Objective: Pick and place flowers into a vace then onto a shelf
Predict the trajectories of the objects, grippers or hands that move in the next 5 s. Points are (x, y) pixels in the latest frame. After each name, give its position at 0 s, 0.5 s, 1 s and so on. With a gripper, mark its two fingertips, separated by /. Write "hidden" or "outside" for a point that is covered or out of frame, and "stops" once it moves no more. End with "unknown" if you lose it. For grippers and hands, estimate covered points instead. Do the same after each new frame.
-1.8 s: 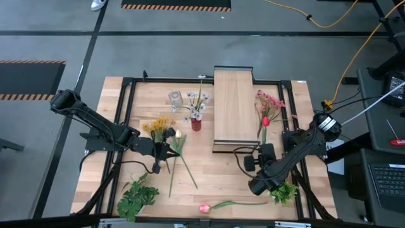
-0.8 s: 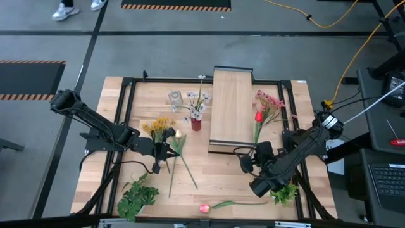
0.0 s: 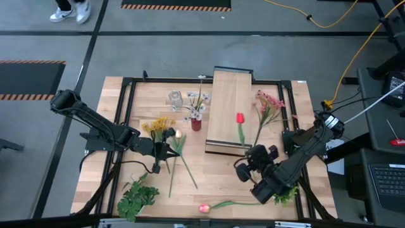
red tulip: (244, 137) (225, 149) (199, 162) (198, 162) (196, 161) (195, 159) (194, 158) stops
robot's left gripper: (180, 155)/(180, 155) (181, 155)/(181, 155) (182, 157)/(182, 158) (184, 158)/(183, 159) (186, 150)/(184, 159) (196, 151)/(194, 161) (200, 156)/(197, 165) (200, 157)/(198, 162) stops
robot's right gripper: (245, 154)/(245, 154) (227, 160)/(227, 160) (209, 169)/(209, 169) (201, 167)/(201, 167) (199, 162)/(199, 162) (198, 160)/(198, 160) stops

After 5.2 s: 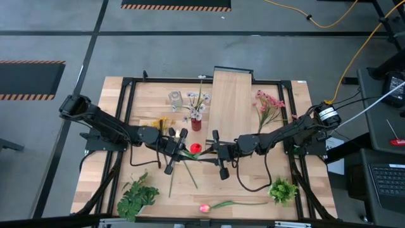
red tulip: (194, 155) (184, 147) (166, 132) (165, 120) (165, 109) (168, 106) (171, 105) (174, 105) (183, 104) (187, 106) (185, 109)
white flower bunch: (195, 105) (195, 105) (195, 105) (195, 105) (195, 105) (195, 105) (196, 106) (198, 113) stops
robot's left gripper: (197, 159)/(197, 159) (187, 148)/(187, 148) (174, 134)/(174, 134) (174, 121)/(174, 121) (174, 113)/(174, 113) (175, 111)/(175, 111) (178, 108)/(178, 108) (180, 109)/(180, 109) (187, 109)/(187, 109) (190, 111)/(190, 111) (190, 110)/(190, 111)

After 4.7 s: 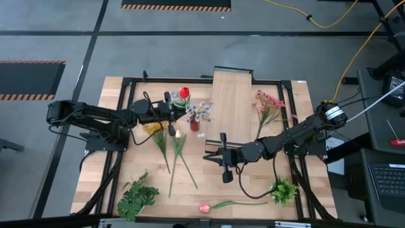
red tulip: (187, 107) (184, 111) (184, 115) stops
robot's left gripper: (190, 110)/(190, 111) (190, 109)/(190, 112) (189, 110)/(190, 117) (185, 112)/(186, 118) (178, 121)/(178, 128) (174, 144)/(173, 146) (174, 152)/(174, 152) stops
robot's right gripper: (203, 158)/(203, 158) (203, 158)/(203, 158) (204, 158)/(204, 158) (204, 159)/(204, 158) (203, 158)/(203, 157) (201, 156)/(201, 156) (217, 138)/(217, 137) (239, 127)/(240, 127) (260, 110)/(260, 110) (265, 108)/(265, 108) (272, 115)/(273, 115)

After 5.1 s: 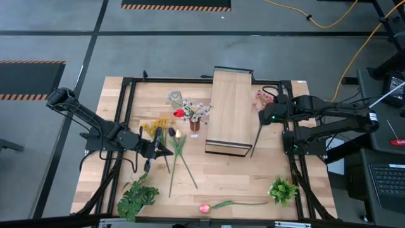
pink flower bunch: (268, 116) (268, 116) (268, 116) (268, 116) (268, 116) (268, 116) (268, 116) (267, 116) (268, 115) (276, 101) (265, 84)
robot's right gripper: (271, 117)/(273, 117) (265, 123)/(273, 123) (262, 126)/(271, 128) (259, 128)/(267, 130) (259, 126)/(266, 128) (259, 124)/(266, 126) (260, 125)/(266, 127) (264, 126)/(264, 126) (265, 122)/(265, 122) (273, 110)/(273, 110) (263, 94)/(263, 94)

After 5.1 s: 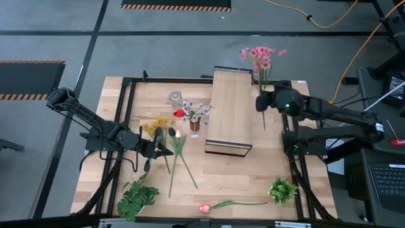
pink flower bunch: (261, 80) (254, 84) (249, 94) (245, 106) (240, 123) (222, 139) (214, 148) (206, 156) (198, 164) (197, 162) (196, 161)
robot's left gripper: (174, 154)/(173, 154) (174, 153)/(174, 153) (176, 147)/(175, 152) (176, 141)/(176, 149) (176, 141)/(175, 150) (187, 148)/(186, 158) (199, 152)/(199, 162) (204, 156)/(203, 165) (203, 159)/(202, 168) (203, 163)/(202, 167) (203, 162)/(203, 163)
robot's right gripper: (260, 91)/(260, 91) (256, 100)/(256, 100) (252, 112)/(252, 111) (247, 127)/(247, 127) (241, 141)/(241, 141) (222, 151)/(222, 151) (212, 161)/(212, 161) (207, 163)/(207, 163) (200, 164)/(200, 164) stops

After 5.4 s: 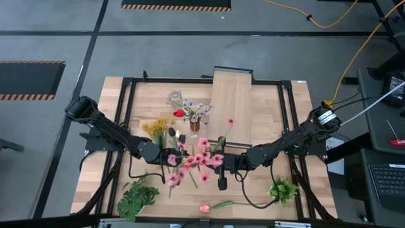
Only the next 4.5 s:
pink flower bunch: (195, 160) (192, 158) (177, 140) (178, 132) (179, 125) (182, 117) (183, 113) (183, 110) (183, 106) (183, 103)
robot's left gripper: (203, 162)/(203, 162) (199, 160)/(199, 160) (187, 147)/(187, 147) (184, 138)/(184, 138) (187, 131)/(187, 131) (190, 122)/(190, 122) (191, 118)/(191, 118) (190, 117)/(190, 117) (190, 116)/(190, 116) (190, 114)/(190, 114)
robot's right gripper: (199, 164)/(199, 159) (200, 166)/(200, 156) (208, 160)/(209, 155) (208, 162)/(209, 161) (207, 154)/(207, 154) (207, 152)/(207, 152) stops

